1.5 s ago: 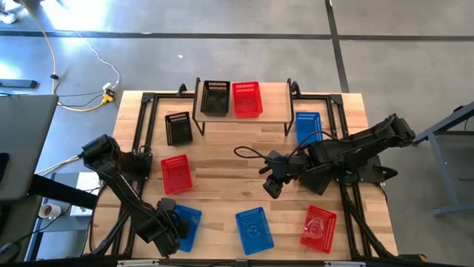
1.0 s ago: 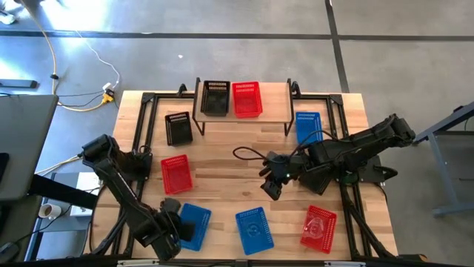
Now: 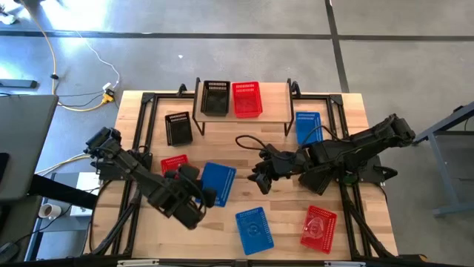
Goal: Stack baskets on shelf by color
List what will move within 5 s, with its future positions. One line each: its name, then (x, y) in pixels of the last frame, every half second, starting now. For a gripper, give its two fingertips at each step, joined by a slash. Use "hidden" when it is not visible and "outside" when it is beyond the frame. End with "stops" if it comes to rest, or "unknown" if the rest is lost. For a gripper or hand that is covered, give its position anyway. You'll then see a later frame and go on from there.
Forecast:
blue plastic basket: (216, 184) (226, 175) (235, 167) (239, 158) (240, 156) (246, 149) (257, 126) (270, 104) (284, 84) (280, 91) (278, 94)
robot's left gripper: (202, 180)/(202, 180) (215, 166)/(215, 166) (225, 162)/(225, 162) (225, 158)/(226, 158) (222, 159)/(228, 163) (216, 153)/(223, 161) (208, 125)/(214, 133) (199, 106)/(205, 114) (197, 99)/(202, 107) stops
robot's right gripper: (247, 176)/(251, 171) (246, 169)/(251, 164) (247, 162)/(252, 158) (250, 152)/(250, 151) (251, 148)/(251, 148) (256, 141)/(256, 141) (267, 117)/(267, 117) (285, 87)/(285, 87) (296, 77)/(296, 77) (288, 85)/(288, 85) (288, 85)/(288, 85)

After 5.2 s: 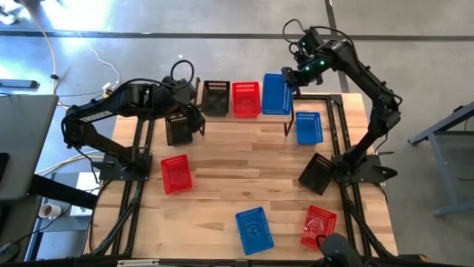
robot's left gripper: (196, 97)/(201, 105) (196, 97)/(201, 105) (196, 97)/(202, 105) (196, 97)/(202, 105) (196, 97)/(202, 105) (196, 97)/(202, 105) (193, 105)/(199, 112) (188, 120)/(193, 127) (183, 134)/(189, 139) (177, 148)/(184, 152) (169, 161)/(177, 162)
robot's right gripper: (287, 87)/(287, 87) (288, 91)/(288, 91) (286, 95)/(286, 95) (284, 89)/(284, 89) (285, 89)/(288, 89) (290, 86)/(295, 86) (293, 96)/(297, 95) (291, 118)/(296, 114) (288, 127)/(292, 124) stops

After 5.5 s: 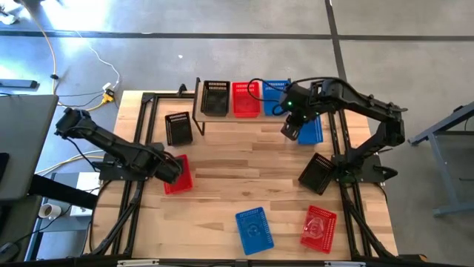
red plastic basket: (176, 174) (176, 175) (176, 175) (182, 174) (197, 164) (208, 139) (218, 114) (225, 90) (225, 84) stops
robot's left gripper: (160, 168)/(168, 168) (159, 175)/(167, 174) (160, 177)/(166, 177) (169, 176)/(169, 176) (186, 164)/(186, 164) (196, 136)/(197, 136) (207, 107)/(207, 107) (215, 86)/(215, 86) (216, 76)/(216, 76) (209, 72)/(209, 72) (211, 74)/(211, 74)
robot's right gripper: (288, 122)/(291, 117) (285, 121)/(288, 117) (285, 122)/(287, 117) (284, 122)/(287, 117) (281, 120)/(284, 116) (282, 117)/(285, 113) (283, 111)/(287, 107) (286, 96)/(290, 93) (280, 85)/(284, 82) (251, 81)/(255, 78) (238, 91)/(242, 88)

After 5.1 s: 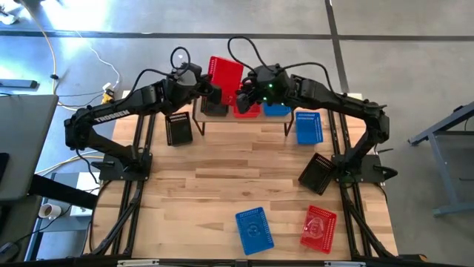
red plastic basket: (224, 80) (226, 80) (229, 79) (233, 77) (240, 69) (246, 63) (252, 65) (251, 74) (249, 83) (246, 92) (245, 96)
robot's left gripper: (211, 74)/(211, 74) (213, 76)/(213, 76) (216, 79)/(217, 79) (216, 79)/(221, 83) (213, 77)/(220, 84) (204, 70)/(212, 77) (202, 73)/(210, 80) (202, 84)/(209, 91) (201, 91)/(207, 98) stops
robot's right gripper: (236, 92)/(240, 89) (238, 86)/(242, 84) (242, 85)/(242, 85) (244, 80)/(244, 80) (251, 72)/(251, 72) (256, 70)/(256, 70) (267, 69)/(267, 69) (259, 85)/(259, 85) (260, 89)/(260, 89) (258, 95)/(258, 95) (256, 96)/(257, 96)

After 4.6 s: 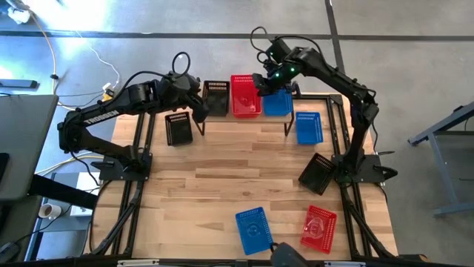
robot's left gripper: (201, 90)/(207, 98) (201, 90)/(207, 98) (197, 93)/(204, 100) (184, 100)/(192, 105) (182, 117)/(191, 121) (176, 127)/(184, 129) (159, 123)/(168, 124) (154, 110)/(164, 109) (152, 108)/(161, 107) (160, 120)/(167, 118) (163, 128)/(168, 126)
robot's right gripper: (257, 96)/(257, 96) (256, 95)/(258, 96) (256, 83)/(258, 82) (259, 79)/(261, 78) (273, 86)/(275, 84) stops

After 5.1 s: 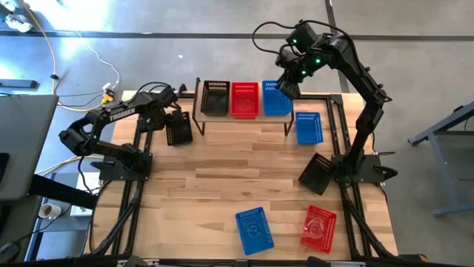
black plastic basket: (179, 128) (178, 128) (177, 124) (173, 114) (165, 93) (164, 72) (174, 68) (191, 77) (205, 76) (210, 80) (212, 85)
robot's left gripper: (162, 129)/(168, 128) (165, 132)/(168, 131) (166, 125)/(167, 125) (163, 114)/(163, 114) (156, 94)/(156, 94) (155, 72)/(155, 72) (164, 67)/(164, 67) (179, 74)/(179, 74) (198, 77)/(198, 77) (199, 74)/(199, 74) (202, 83)/(202, 83)

